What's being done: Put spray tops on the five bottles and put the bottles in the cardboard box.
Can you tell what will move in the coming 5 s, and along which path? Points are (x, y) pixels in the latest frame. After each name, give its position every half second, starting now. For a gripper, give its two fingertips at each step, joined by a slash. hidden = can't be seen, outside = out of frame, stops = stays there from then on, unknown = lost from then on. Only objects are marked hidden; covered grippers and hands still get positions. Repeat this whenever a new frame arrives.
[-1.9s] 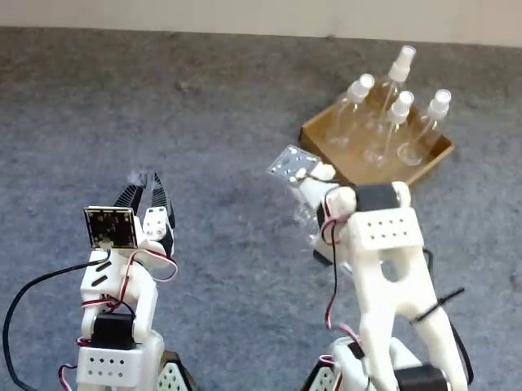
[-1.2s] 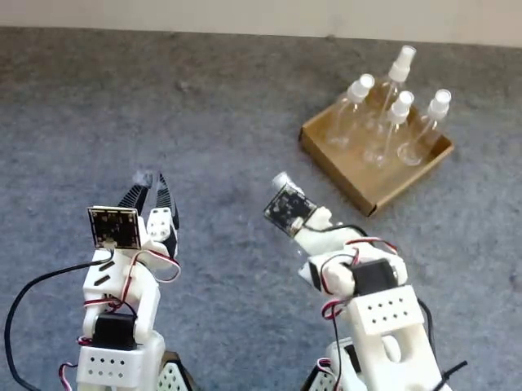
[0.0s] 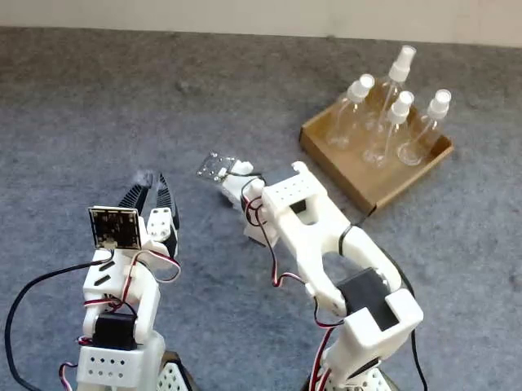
clear plastic bottle: hidden hidden hidden (302, 253) (299, 252) hidden (254, 244) (254, 244) (256, 248) hidden hidden
right gripper: (259, 237)/(282, 209) (254, 233)/(282, 202) (269, 249)/(291, 217) (276, 259)/(294, 227) (276, 261)/(292, 229) (259, 254)/(277, 223) (248, 257)/(264, 226) (245, 257)/(262, 226) (243, 259)/(263, 228) (255, 267)/(274, 235) (256, 257)/(279, 227)

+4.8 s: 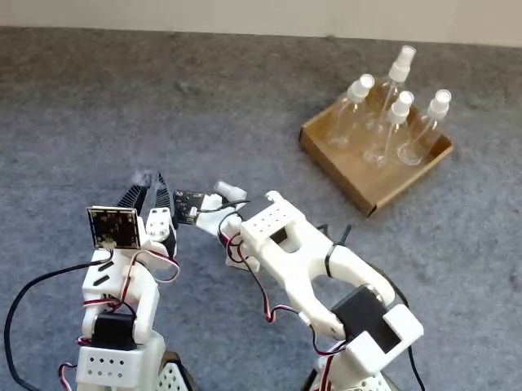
clear plastic bottle: hidden hidden (309, 205) (324, 213) (332, 219) (331, 220) (334, 220) (339, 220) stops
left gripper: (145, 174)/(159, 172) (146, 176)/(160, 174) (147, 178)/(162, 177) (145, 188)/(161, 189) (141, 195)/(159, 199) (156, 197)/(175, 202) (175, 198)/(192, 203) (188, 199)/(203, 202) (194, 196)/(211, 195) (200, 199)/(223, 183) (214, 201)/(236, 180)
right gripper: (250, 265)/(270, 233) (266, 246)/(293, 217) (283, 227)/(316, 202) (297, 221)/(337, 202) (303, 219)/(346, 206) (302, 217)/(347, 206) (306, 217)/(351, 207) (313, 217)/(357, 209) stops

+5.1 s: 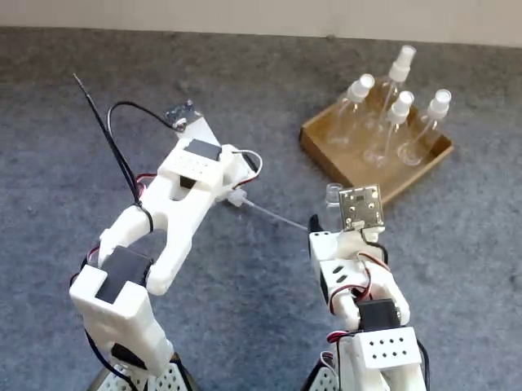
clear plastic bottle: (339, 218) (339, 218) (332, 221) (315, 229) (301, 227) (293, 209) stops
white spray top with tube: (241, 200) (246, 198) (244, 189) (234, 169) (235, 143) (253, 107) (256, 96) (256, 90) (256, 84) (256, 98) (256, 101)
left gripper: (218, 201)/(238, 179) (225, 198)/(241, 181) (227, 186)/(241, 174) (220, 159)/(237, 154) (223, 128)/(244, 126) (240, 89)/(266, 88) (238, 72)/(273, 73) (232, 59)/(275, 64) (226, 47)/(277, 55) (229, 62)/(273, 74) (230, 66)/(271, 78)
right gripper: (315, 215)/(358, 209) (315, 215)/(358, 209) (307, 219)/(350, 211) (289, 230)/(331, 216) (276, 226)/(317, 211) (270, 202)/(310, 189) stops

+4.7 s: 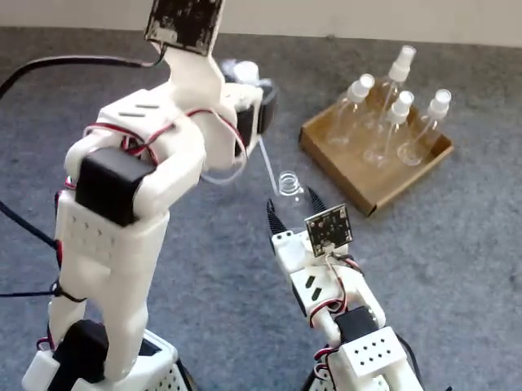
clear plastic bottle: (291, 205) (291, 205) (291, 205) (291, 205) (291, 205) (291, 205) (291, 205) (291, 205) (302, 203) (314, 201) (318, 199)
white spray top with tube: (255, 104) (256, 100) (257, 95) (263, 110) (273, 138) (282, 167) (284, 169) (284, 169) (296, 168) (309, 167) (315, 167)
left gripper: (230, 68)/(271, 81) (230, 65)/(272, 76) (231, 62)/(273, 70) (239, 80)/(278, 88) (254, 113)/(287, 122) (268, 147)/(295, 156) (270, 147)/(303, 159) (264, 147)/(301, 161) (234, 160)/(273, 172) (204, 173)/(245, 183) (203, 192)/(232, 198)
right gripper: (269, 199)/(308, 187) (269, 199)/(308, 187) (269, 199)/(308, 187) (269, 199)/(308, 187) (269, 199)/(308, 187) (269, 199)/(308, 187) (269, 199)/(308, 187) (269, 199)/(308, 187) (279, 196)/(319, 186) (290, 193)/(331, 186) (294, 191)/(336, 185)

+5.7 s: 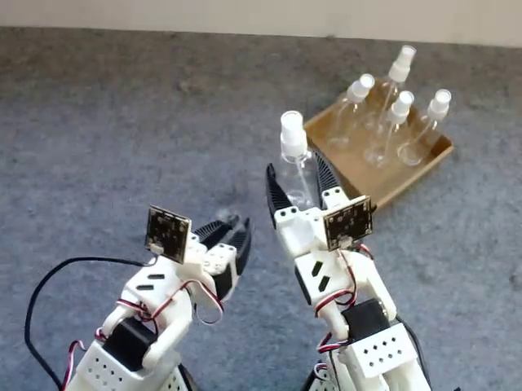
clear plastic bottle: (299, 180) (283, 182) (268, 184) (257, 187) (318, 161) (405, 176) (420, 172) (392, 168) (385, 169) (379, 173) (380, 174)
white spray top with tube: (295, 144) (278, 146) (265, 157) (268, 198) (326, 172) (408, 181) (424, 173) (400, 152) (392, 150) (387, 153) (389, 153)
left gripper: (233, 217)/(248, 218) (251, 223)/(265, 228) (260, 224)/(274, 233) (237, 202)/(252, 210) (230, 197)/(246, 196) stops
right gripper: (270, 164)/(315, 151) (253, 167)/(297, 151) (236, 172)/(279, 151) (221, 178)/(259, 151) (290, 147)/(334, 135) (383, 159)/(427, 164) (400, 152)/(445, 159) (377, 146)/(420, 150) (370, 147)/(413, 149) (365, 153)/(407, 155) (365, 155)/(408, 157)

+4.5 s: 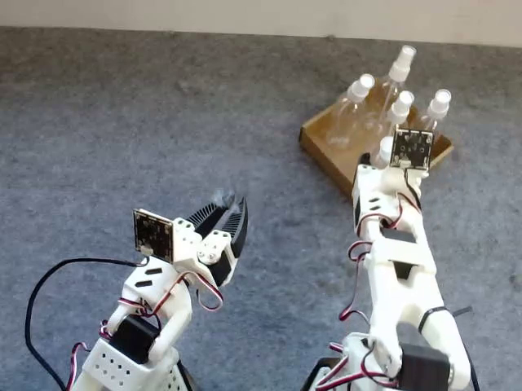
left gripper: (228, 195)/(245, 196) (228, 196)/(244, 197) (228, 197)/(244, 198) (228, 197)/(244, 198) (228, 197)/(244, 198) (228, 197)/(244, 198) (228, 197)/(244, 198) (228, 197)/(244, 198) (216, 193)/(231, 191) (210, 192)/(227, 195) (175, 240)/(188, 243)
right gripper: (365, 153)/(407, 155) (365, 155)/(408, 157) (365, 157)/(410, 158) (368, 155)/(419, 157) (380, 144)/(434, 148) (385, 150)/(440, 157) (358, 177)/(395, 179) (330, 204)/(351, 202) (322, 239)/(342, 237) (319, 270)/(338, 266) (319, 275)/(337, 271)

